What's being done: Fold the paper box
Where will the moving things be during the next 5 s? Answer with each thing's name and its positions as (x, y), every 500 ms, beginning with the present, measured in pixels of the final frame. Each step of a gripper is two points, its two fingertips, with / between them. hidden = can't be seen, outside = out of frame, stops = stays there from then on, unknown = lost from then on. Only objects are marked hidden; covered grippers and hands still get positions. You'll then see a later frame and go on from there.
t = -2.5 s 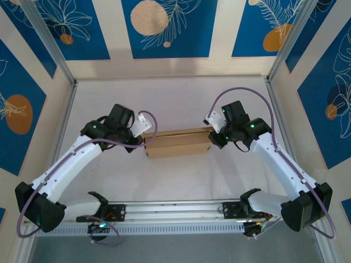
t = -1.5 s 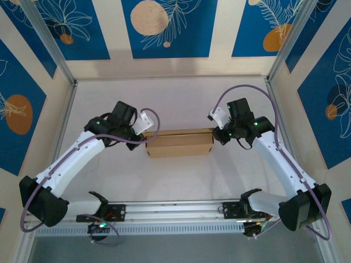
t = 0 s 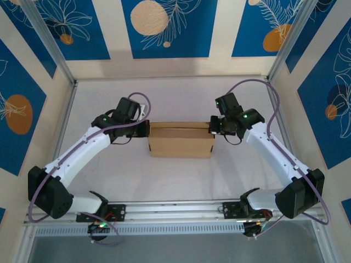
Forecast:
brown cardboard box: (181, 140) (181, 141) (180, 142) (180, 144) (180, 145) (180, 146) (179, 147) (180, 146) (181, 146) stops
robot's left gripper: (149, 130)/(149, 130) (149, 131)/(149, 131) (148, 134)/(148, 134) (147, 136)/(147, 136) (147, 135)/(147, 135) (147, 135)/(147, 135) (147, 135)/(147, 135) (147, 135)/(147, 135) (148, 136)/(148, 136) (140, 138)/(152, 141) (140, 129)/(154, 131)
robot's right gripper: (214, 128)/(214, 128) (214, 129)/(214, 129) (213, 131)/(214, 131) (209, 135)/(216, 134) (207, 135)/(221, 133) (216, 132)/(224, 136) (213, 132)/(225, 139) (208, 134)/(219, 146) (208, 135)/(214, 144) stops

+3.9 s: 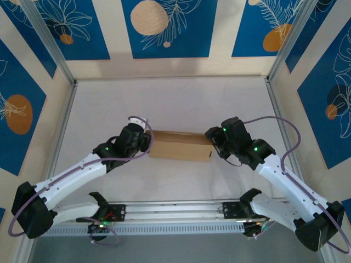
brown cardboard box: (180, 146) (181, 145) (181, 144) (182, 143) (182, 143) (181, 142) (181, 141) stops
robot's left gripper: (148, 136)/(148, 136) (140, 137)/(151, 140) (141, 132)/(154, 135) (142, 132)/(153, 130) (144, 135)/(153, 133) (145, 135)/(152, 133) (145, 133)/(151, 131) (145, 134)/(151, 132) (137, 132)/(145, 129) (142, 134)/(149, 131) (145, 135)/(149, 133)
robot's right gripper: (208, 135)/(215, 145) (209, 134)/(215, 143) (209, 133)/(215, 142) (209, 133)/(215, 142) (209, 134)/(216, 143) (210, 133)/(217, 143) (215, 125)/(226, 134) (212, 132)/(220, 138) stops

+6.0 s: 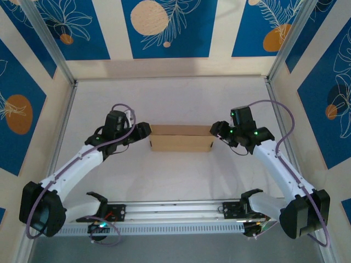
brown cardboard box: (182, 138) (182, 138) (182, 143) (181, 145) (181, 146) (180, 146) (178, 144) stops
robot's left gripper: (142, 132)/(150, 128) (147, 132)/(150, 130) (148, 142)/(149, 141) (140, 159)/(146, 156) (147, 150)/(156, 148) (147, 145)/(154, 143) (134, 127)/(152, 125) (102, 132)/(122, 134) (102, 132)/(121, 133) (103, 124)/(122, 125) (103, 124)/(122, 125)
robot's right gripper: (213, 130)/(222, 136) (213, 132)/(218, 136) (214, 145)/(216, 146) (215, 155)/(220, 157) (211, 148)/(220, 152) (201, 141)/(207, 145) (203, 123)/(220, 130) (218, 124)/(237, 123) (227, 130)/(244, 131) (220, 120)/(237, 119) (220, 121)/(237, 120)

